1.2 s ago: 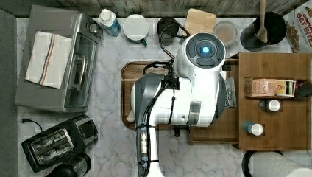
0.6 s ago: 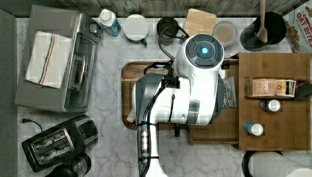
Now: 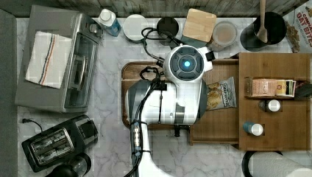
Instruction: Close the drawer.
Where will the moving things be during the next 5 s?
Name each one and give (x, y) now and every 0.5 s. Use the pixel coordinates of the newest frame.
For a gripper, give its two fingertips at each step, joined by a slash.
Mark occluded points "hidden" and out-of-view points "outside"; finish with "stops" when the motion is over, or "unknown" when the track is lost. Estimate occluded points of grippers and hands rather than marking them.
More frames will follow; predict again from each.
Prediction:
wooden drawer with black handle: (215, 101) (215, 101) (215, 101) (215, 101) (215, 101) (222, 101) (237, 101) (251, 101) (260, 101) stops
gray bag of potato chips: (215, 95) (215, 95) (215, 95) (215, 95) (215, 95) (221, 96) (235, 97) hidden hidden hidden hidden
gripper: (175, 73)/(171, 71) (171, 84)/(167, 83) (167, 87)/(162, 86) (170, 94)/(166, 93) (171, 94)/(167, 94) (179, 91)/(175, 93) (195, 92)/(192, 93) (217, 91)/(213, 92) (220, 91)/(217, 91) stops

